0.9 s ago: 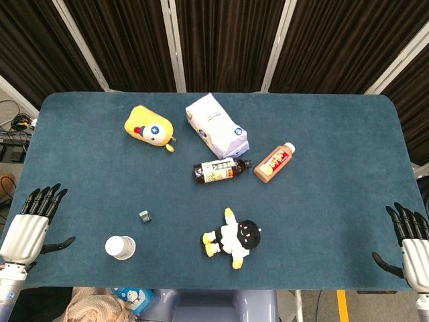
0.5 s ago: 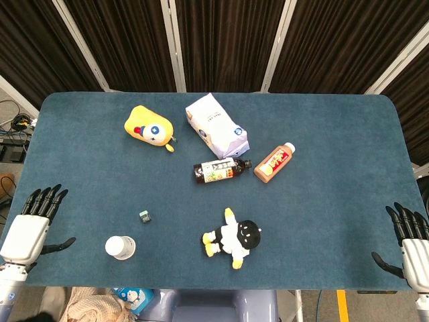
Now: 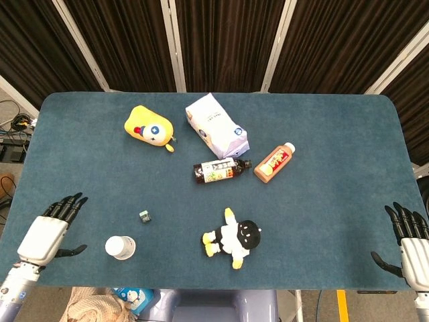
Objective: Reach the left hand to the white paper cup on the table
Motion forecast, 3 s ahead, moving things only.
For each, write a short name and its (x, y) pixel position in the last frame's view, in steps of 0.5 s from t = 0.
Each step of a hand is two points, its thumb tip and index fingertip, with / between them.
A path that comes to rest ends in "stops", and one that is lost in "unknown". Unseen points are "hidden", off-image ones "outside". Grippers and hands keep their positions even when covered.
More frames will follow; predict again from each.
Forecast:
white paper cup: (120, 248) (120, 248) (121, 246) (128, 233) (138, 219) (144, 216) (145, 216)
left hand: (86, 246)/(87, 198) (103, 258)/(111, 216) (115, 256)/(119, 227) (125, 244)/(127, 219) (136, 229)/(137, 205) (140, 228)/(143, 196) (135, 232)/(141, 188)

